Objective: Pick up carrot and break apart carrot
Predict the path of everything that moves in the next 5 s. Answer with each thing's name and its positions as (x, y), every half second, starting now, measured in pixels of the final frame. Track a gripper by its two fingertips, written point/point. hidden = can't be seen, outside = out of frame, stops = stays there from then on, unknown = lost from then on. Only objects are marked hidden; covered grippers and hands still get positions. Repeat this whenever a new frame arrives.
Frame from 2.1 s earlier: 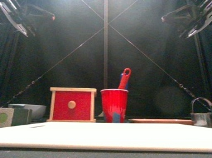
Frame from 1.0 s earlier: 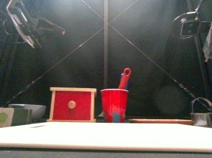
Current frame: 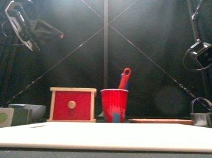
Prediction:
toy carrot top with green leaves: hidden hidden (210, 123) (210, 123) (210, 124) (200, 113) (170, 84) (130, 75) (121, 73) (115, 71) (116, 72)
orange cylindrical toy carrot piece: hidden hidden hidden hidden hidden hidden (200, 82) (153, 76) (142, 74) (135, 72) (135, 73)
left gripper: (63, 35)/(62, 37) (62, 39)/(61, 41) (60, 43)/(60, 45) (60, 46)/(59, 48) (59, 48)/(58, 50) (59, 48)/(59, 50) (60, 47)/(59, 50) (67, 40)/(72, 53) (85, 57)/(92, 62) (101, 72)/(109, 70) (107, 77)/(110, 73)
right gripper: outside outside outside outside outside outside (200, 83)/(206, 93) (147, 74)/(155, 87) (136, 72)/(144, 85) (129, 70)/(137, 85) (129, 71)/(137, 85)

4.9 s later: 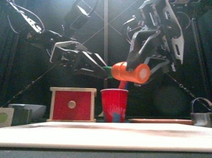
toy carrot top with green leaves: (115, 72) (117, 72) (117, 80) (117, 79) (117, 79) (115, 84) (108, 96) (102, 111) (98, 114) (91, 116) (89, 117)
orange cylindrical toy carrot piece: (135, 73) (136, 73) (138, 81) (140, 81) (141, 81) (163, 83) (161, 95) (157, 107) (155, 111) (155, 112) (156, 117)
left gripper: (107, 77)/(110, 73) (109, 78)/(110, 77) (106, 85)/(107, 84) (106, 85)/(107, 83) (106, 84)/(107, 83) (103, 87)/(104, 86) (97, 96)/(98, 94) (89, 108)/(92, 107) (86, 111)/(90, 109) (84, 107)/(91, 104) (92, 81)/(94, 80)
right gripper: (129, 71)/(137, 85) (130, 72)/(138, 86) (132, 80)/(141, 93) (136, 80)/(144, 93) (137, 81)/(146, 94) (163, 82)/(168, 98) (159, 96)/(167, 108) (155, 111)/(165, 117) (153, 115)/(166, 118) (153, 116)/(166, 119) (153, 117)/(169, 119)

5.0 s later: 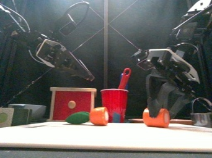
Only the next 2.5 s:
toy carrot top with green leaves: (89, 117) (77, 117) (24, 115) (9, 117) (4, 120) (2, 121)
orange cylindrical toy carrot piece: (156, 117) (154, 117) (149, 118) (128, 119) (102, 119) (86, 120)
left gripper: (92, 80)/(94, 79) (86, 82)/(87, 77) (85, 84)/(87, 78) (80, 84)/(82, 79) (75, 83)/(77, 80) (72, 82)/(73, 81)
right gripper: (153, 117)/(169, 119) (147, 113)/(168, 117) (139, 107)/(159, 113) (126, 92)/(139, 97) (110, 75)/(116, 77) (101, 64)/(102, 65)

